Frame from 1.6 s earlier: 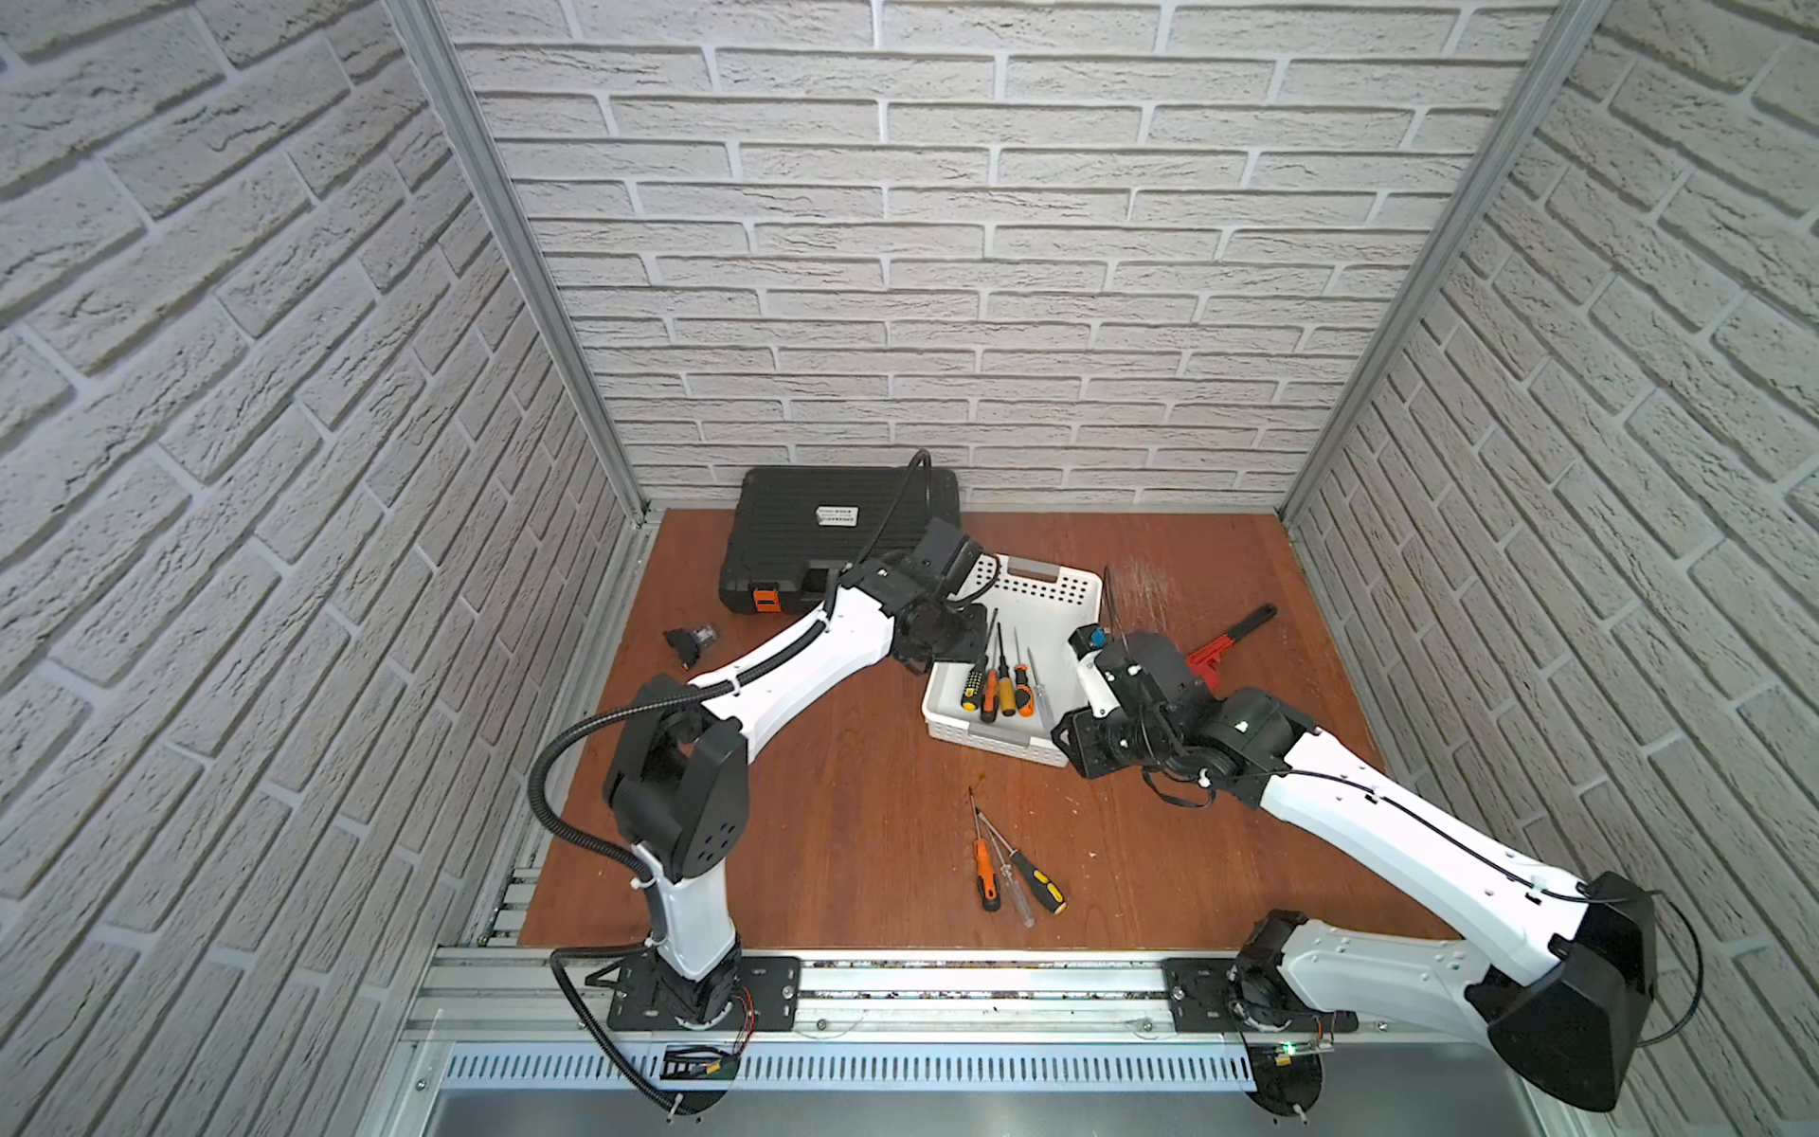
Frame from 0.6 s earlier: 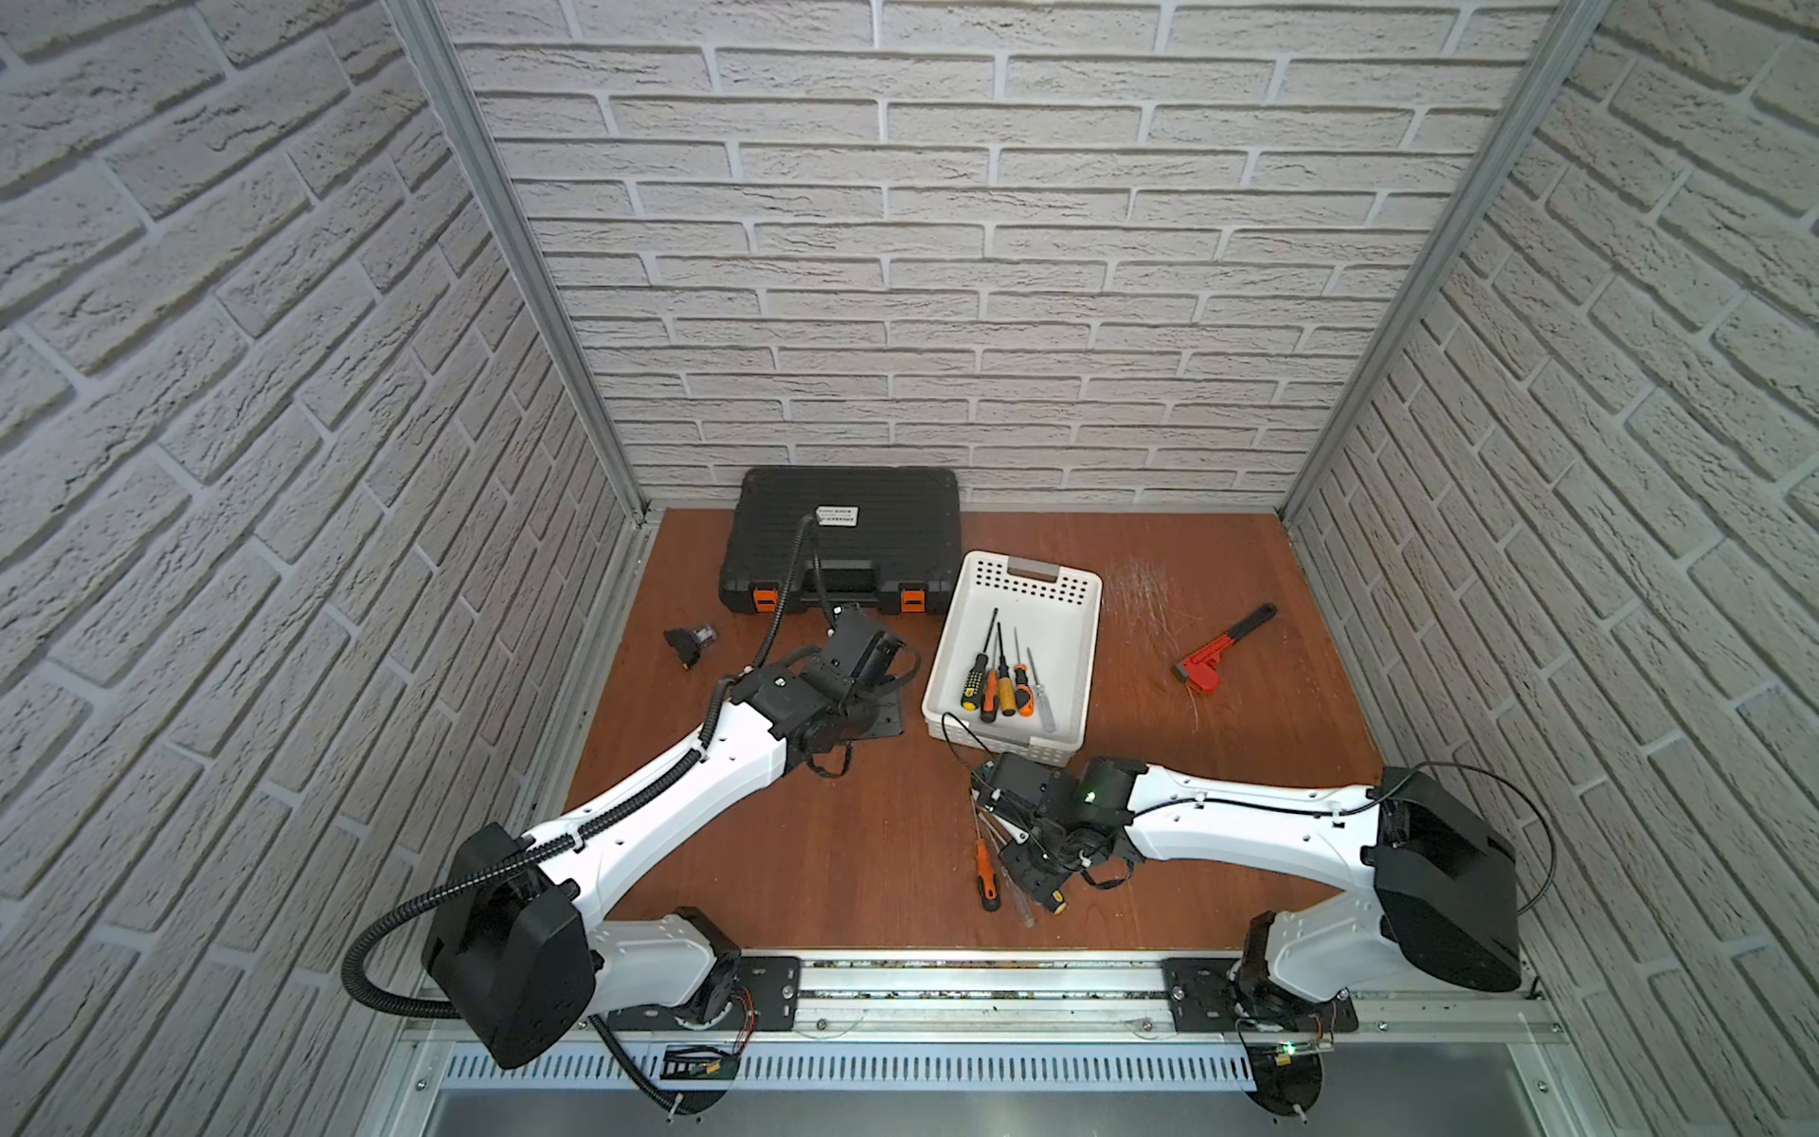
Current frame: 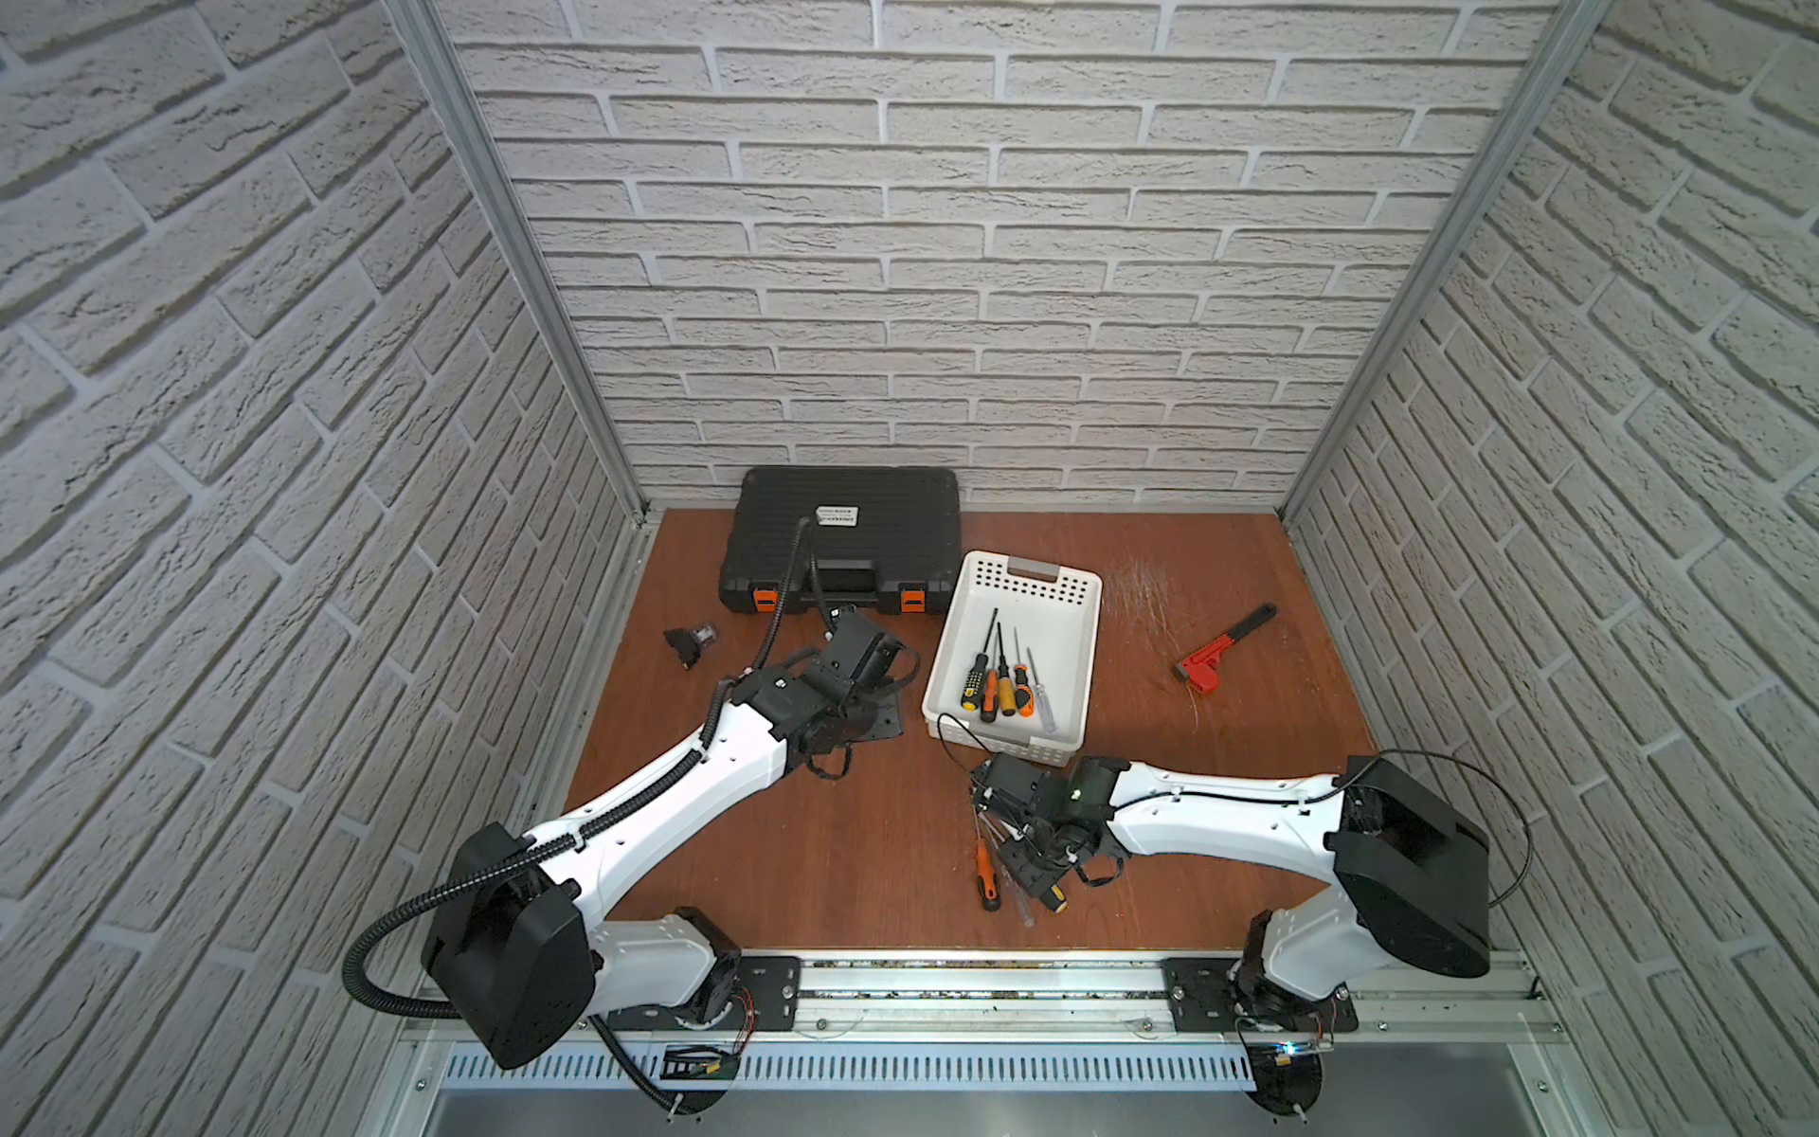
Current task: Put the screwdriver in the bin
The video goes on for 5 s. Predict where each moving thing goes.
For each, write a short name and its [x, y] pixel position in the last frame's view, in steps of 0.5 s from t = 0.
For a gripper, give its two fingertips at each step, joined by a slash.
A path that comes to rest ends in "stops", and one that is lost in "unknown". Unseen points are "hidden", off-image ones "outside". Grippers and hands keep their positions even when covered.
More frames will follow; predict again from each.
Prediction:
black and yellow screwdriver: [1032, 873] [1045, 869] [1054, 858] [1051, 827] [1045, 773] [1036, 675] [1040, 689] stops
thin clear-handled screwdriver: [1012, 881] [1009, 883] [1009, 883] [1027, 884] [1054, 893] stops
left gripper: [898, 711]/[892, 736] [895, 711]/[891, 738] [892, 711]/[889, 739] [888, 714]/[886, 743] [885, 724]/[885, 753] [887, 725]/[887, 753] [878, 736]/[878, 762] [876, 739]/[876, 767] [885, 744]/[885, 772] [961, 814]/[953, 842] [1002, 854]/[971, 863]
right gripper: [1032, 887]/[1052, 878] [1045, 887]/[1065, 877] [1054, 879]/[1074, 867] [1053, 849]/[1073, 837] [1044, 790]/[1063, 781] [1029, 682]/[1049, 679] [1031, 691]/[1052, 688] [1027, 693]/[1054, 693] [1028, 671]/[1057, 674] [1031, 722]/[1057, 735] [1071, 765]/[1089, 792]

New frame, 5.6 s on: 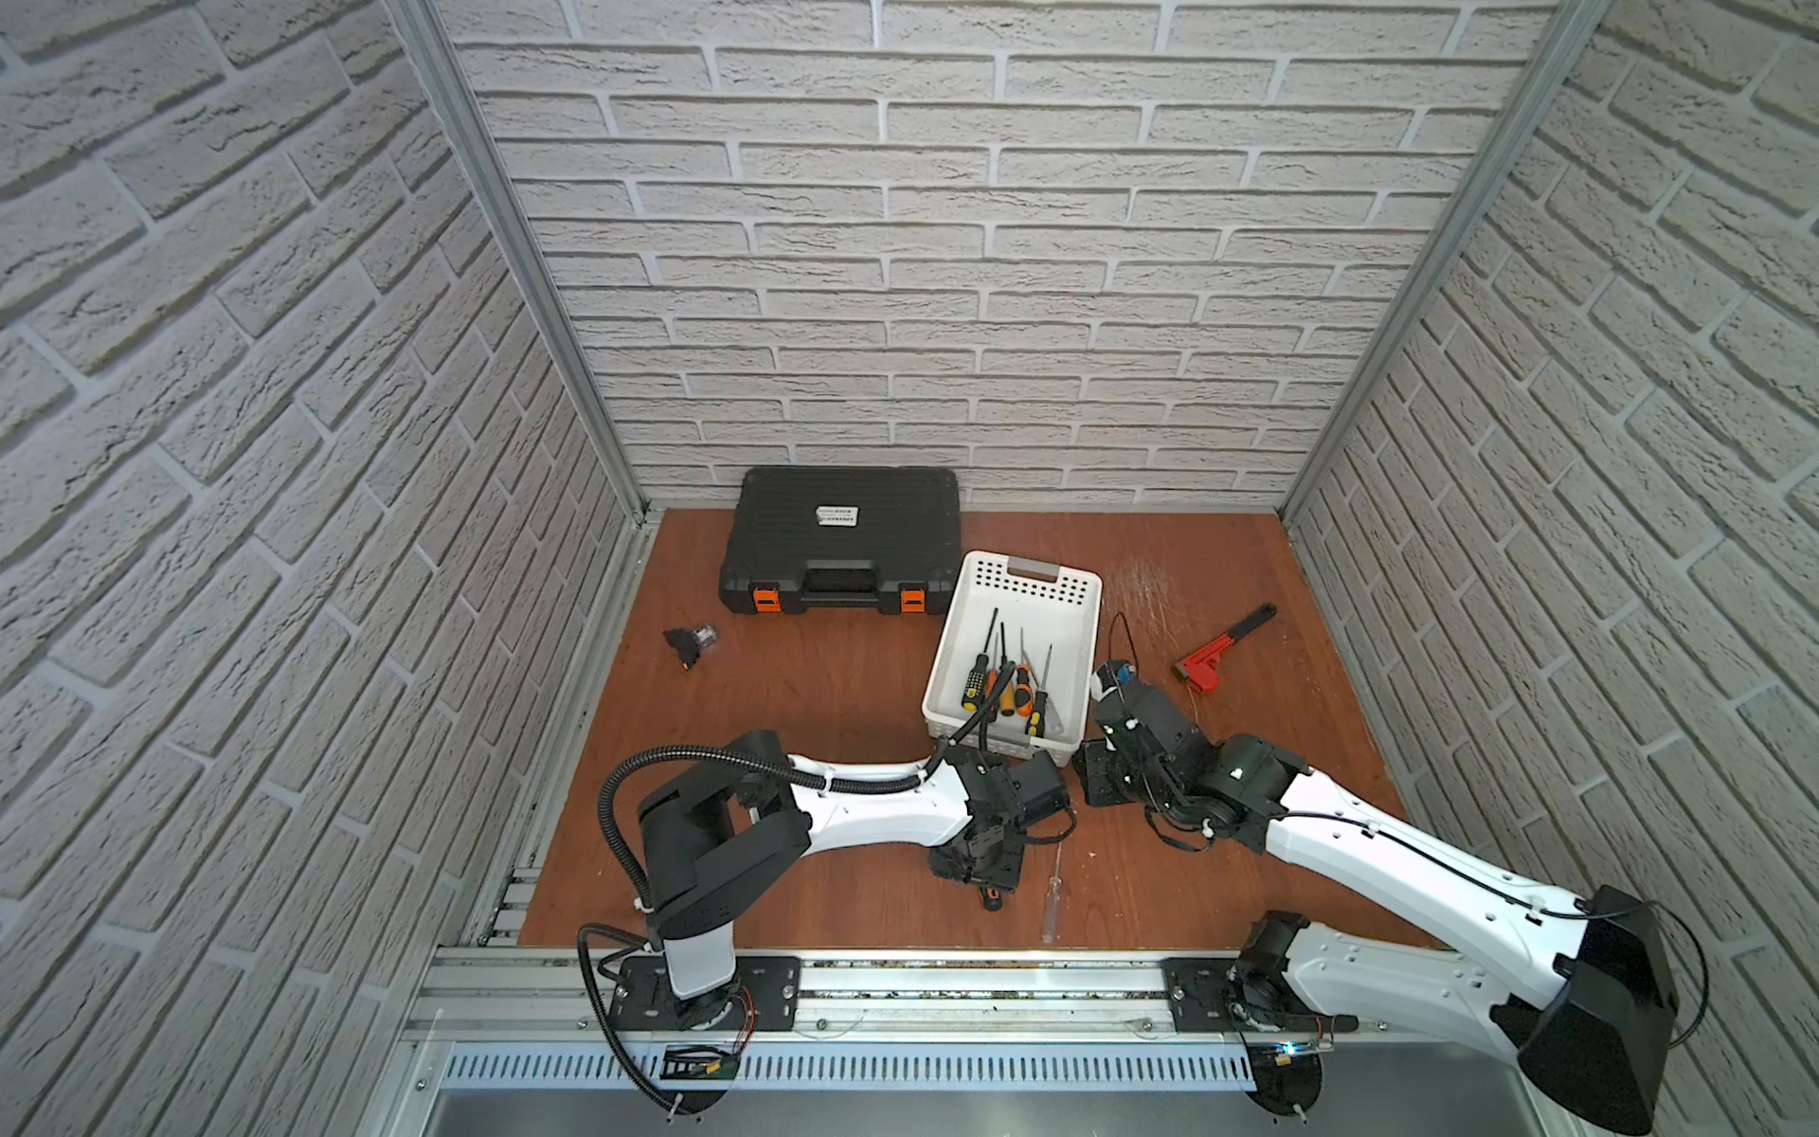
orange-handled screwdriver: [986, 858] [969, 861] [892, 844] [946, 740] [990, 661] [992, 678] stops
left gripper: [1006, 881]/[978, 881] [981, 881]/[961, 878] [907, 870]/[884, 867] [960, 751]/[939, 749] [1003, 660]/[983, 657] [1003, 675]/[981, 673] [1004, 682]/[980, 679] [1009, 679]/[975, 677] [968, 694]/[948, 705] [927, 708]/[921, 733] [907, 722]/[901, 750]
right gripper: [1080, 773]/[1097, 802] [1080, 773]/[1097, 802] [1074, 765]/[1091, 796] [1071, 761]/[1088, 793] [1066, 761]/[1084, 792] [1056, 769]/[1076, 800] [1048, 773]/[1069, 804] [1046, 773]/[1069, 804] [1044, 820]/[1071, 840] [1043, 867]/[1074, 875] [1037, 904]/[1072, 907]

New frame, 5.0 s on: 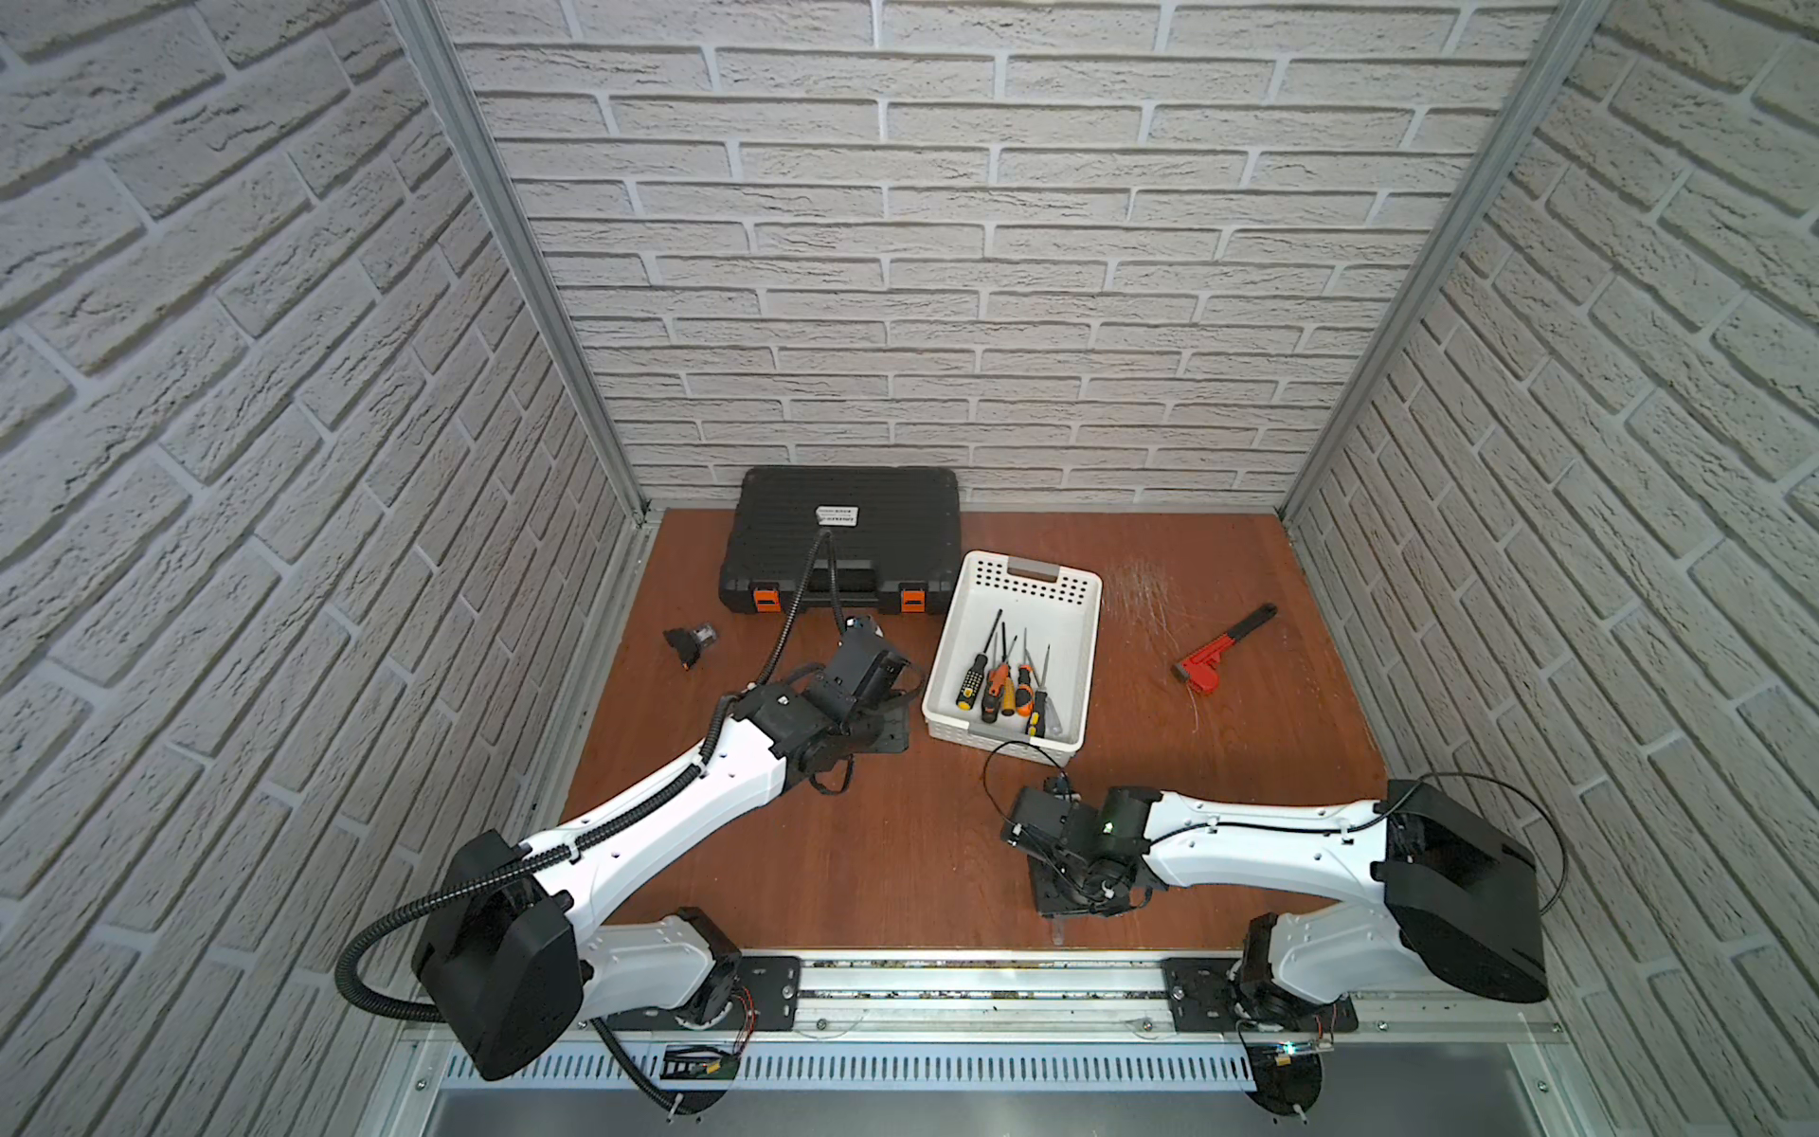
thin clear-handled screwdriver: [1054, 893] [1049, 893] [1037, 878] [1027, 740] [1022, 689] stops
left gripper: [907, 722]/[901, 750] [907, 722]/[901, 748] [898, 713]/[892, 739] [880, 701]/[876, 729] [873, 696]/[870, 724] [873, 696]/[870, 722] [873, 696]/[870, 725] [831, 683]/[833, 713] [786, 675]/[791, 707] [749, 677]/[751, 711] [759, 678]/[759, 712]
right gripper: [1037, 904]/[1072, 907] [1037, 904]/[1057, 904] [1032, 889]/[1049, 884] [1019, 747]/[1037, 748] [1015, 691]/[1032, 694] [1015, 691]/[1032, 694] [1009, 688]/[1035, 696] [1042, 650]/[1060, 676] [1091, 645]/[1099, 681] [1150, 684]/[1150, 718] [1140, 691]/[1140, 726]

